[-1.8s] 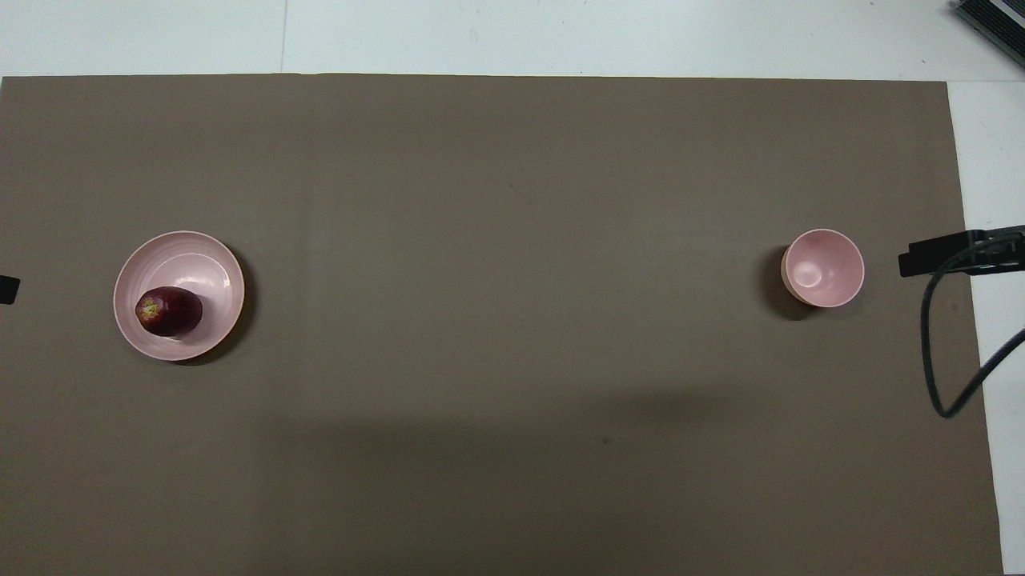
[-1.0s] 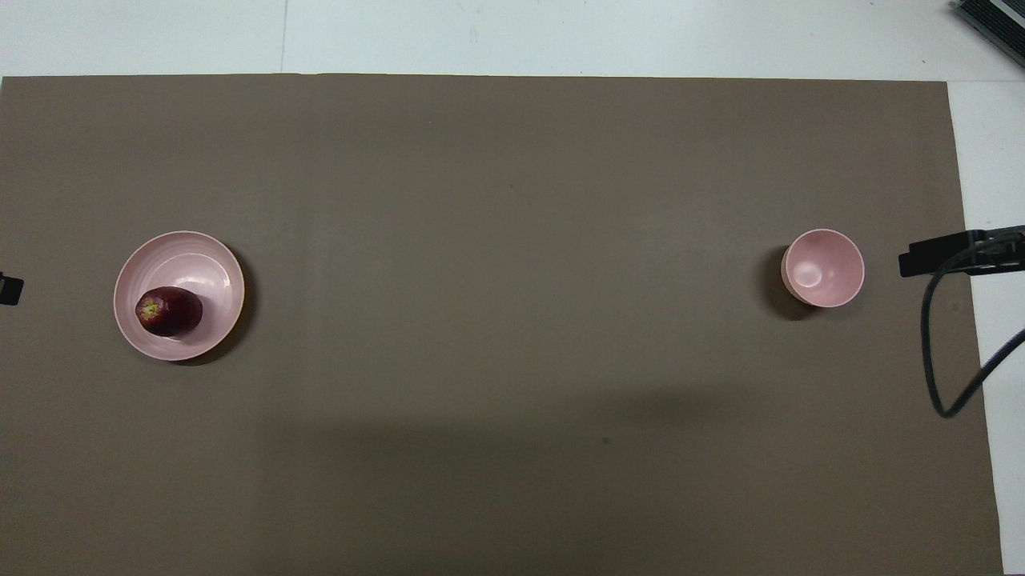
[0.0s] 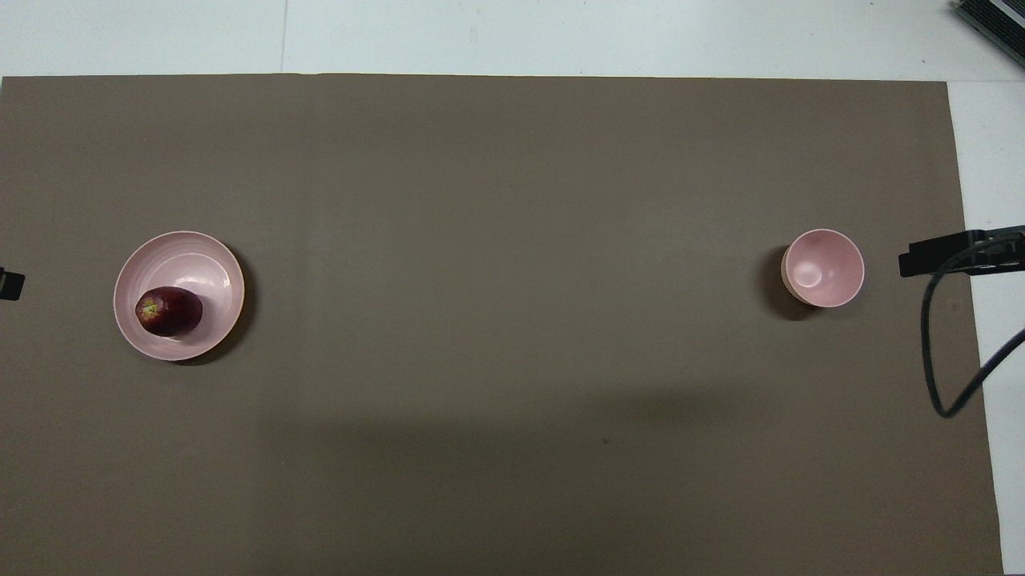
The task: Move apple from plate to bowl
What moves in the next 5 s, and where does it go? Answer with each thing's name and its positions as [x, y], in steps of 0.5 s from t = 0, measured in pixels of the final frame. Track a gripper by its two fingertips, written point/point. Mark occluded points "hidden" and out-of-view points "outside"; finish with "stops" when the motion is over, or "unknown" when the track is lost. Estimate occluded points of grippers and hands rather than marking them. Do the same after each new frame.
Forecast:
dark red apple: [168, 310] [168, 310] [168, 310] [168, 310] [168, 310] [168, 310] [168, 310] [168, 310] [164, 300] [183, 293] [252, 289]
robot's left gripper: [8, 284]/outside [5, 274]/outside [37, 258]/outside [87, 267]/[5, 253] [138, 284]/[67, 272] [172, 296]/[108, 285] [184, 301]/[123, 293] [186, 306]/[135, 301] [182, 302]/[137, 295] [185, 287]/[139, 280] [263, 282]/[224, 280]
robot's right gripper: [998, 262]/[908, 265] [998, 262]/[908, 265] [998, 262]/[908, 265] [998, 262]/[908, 265] [1002, 264]/[912, 268] [935, 274]/[849, 284] [839, 258]/[762, 272] [721, 251]/[651, 258] [685, 257]/[621, 263] [667, 274]/[606, 263] [617, 305]/[571, 260]

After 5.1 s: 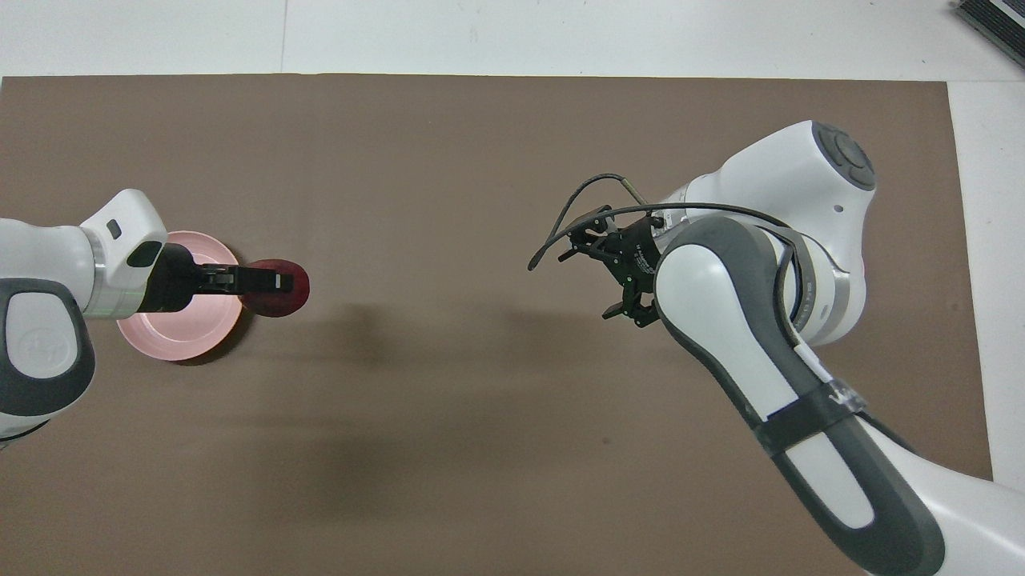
dark red apple: [274, 288] [357, 274] [405, 272] [421, 274] [436, 275] [435, 274] [443, 265] [478, 262] [558, 252] [626, 243] [713, 212]
robot's left gripper: [286, 278]/[250, 278] [361, 259]/[336, 268] [408, 256]/[388, 269] [438, 259]/[415, 271] [439, 259]/[417, 272] [437, 257]/[415, 270] [438, 257]/[410, 273] [427, 259]/[388, 273] [370, 274]/[319, 274] [243, 269]/[176, 256] [127, 246]/[43, 231]
robot's right gripper: [605, 310]/[564, 258] [562, 312]/[536, 249] [498, 298]/[491, 229] [463, 300]/[461, 228] [439, 311]/[436, 236] [434, 305]/[429, 243] [438, 298]/[434, 236] [481, 292]/[472, 233] [570, 274]/[549, 225] [668, 247]/[634, 212] [737, 208]/[693, 188]

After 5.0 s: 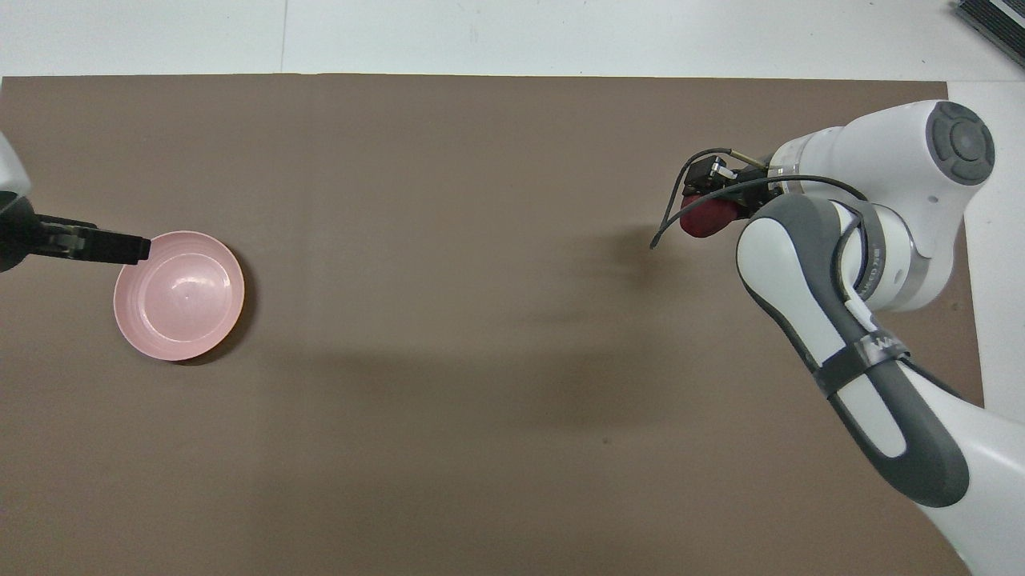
dark red apple: [710, 211] [796, 231] [838, 258] [828, 269] [818, 266] stops
robot's left gripper: [132, 246]/[49, 231] [32, 250]/outside [37, 255]/outside [38, 262]/outside stops
robot's right gripper: [734, 208]/[691, 188] [825, 215]/[774, 203] [870, 266]/[819, 254] [849, 266]/[801, 257] [877, 257]/[815, 245] [907, 250]/[837, 247] [940, 254]/[863, 254] [977, 283]/[894, 281] [983, 281]/[899, 279] [994, 269]/[908, 267] [993, 267]/[907, 265]

